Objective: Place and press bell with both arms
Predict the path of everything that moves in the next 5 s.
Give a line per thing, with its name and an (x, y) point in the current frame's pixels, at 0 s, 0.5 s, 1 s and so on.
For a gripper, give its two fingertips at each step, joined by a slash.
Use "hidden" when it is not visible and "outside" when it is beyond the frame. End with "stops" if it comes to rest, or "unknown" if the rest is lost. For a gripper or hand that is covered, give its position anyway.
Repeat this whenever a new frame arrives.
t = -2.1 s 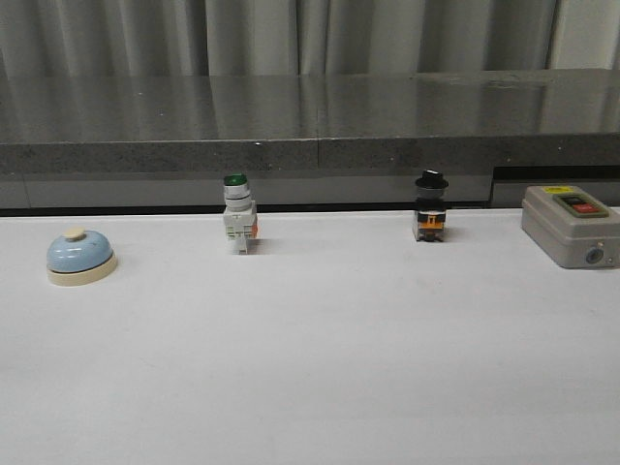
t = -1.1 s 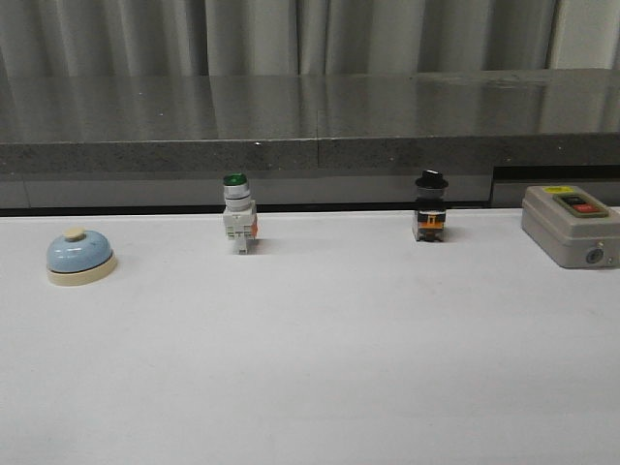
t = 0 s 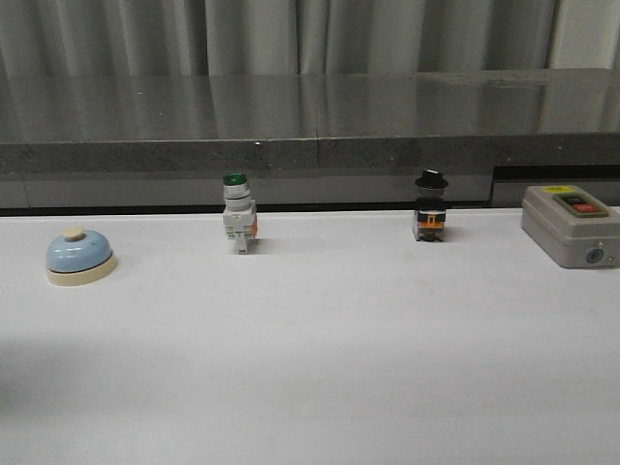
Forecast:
blue bell with cream base: (80, 258) (80, 258) (80, 258) (80, 258) (80, 253) (109, 206) (204, 213) (302, 288) (308, 313) (315, 316) (315, 316)
robot's left gripper: outside outside/(53, 178) (46, 227)/(107, 231) (52, 264)/(111, 271) (61, 269)/(103, 274) (68, 190)/(110, 195) (222, 189)/(265, 202) (287, 286)/(331, 310) (286, 317)/(332, 344) (276, 300)/(341, 336) (221, 145)/(294, 159)

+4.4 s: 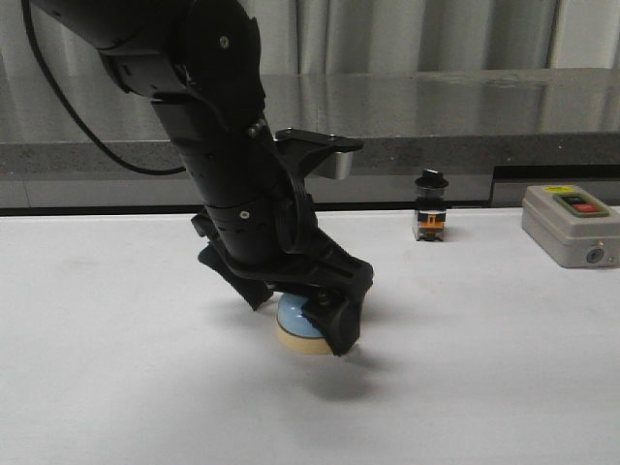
robot's left gripper: (277, 313)/(341, 350) (257, 169)/(330, 187) outside/(73, 63) outside outside outside outside outside outside stops

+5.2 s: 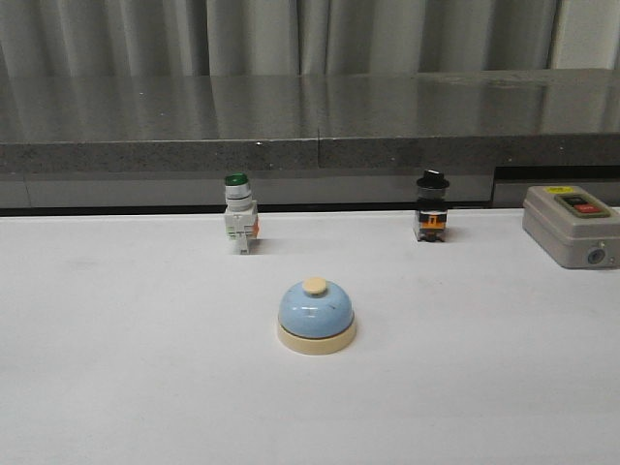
robot's right gripper: outside outside outside (456, 191)/(456, 191) (325, 255)/(325, 255) (314, 274)/(314, 274) (313, 258)/(313, 258) (464, 95)/(464, 95) outside outside outside

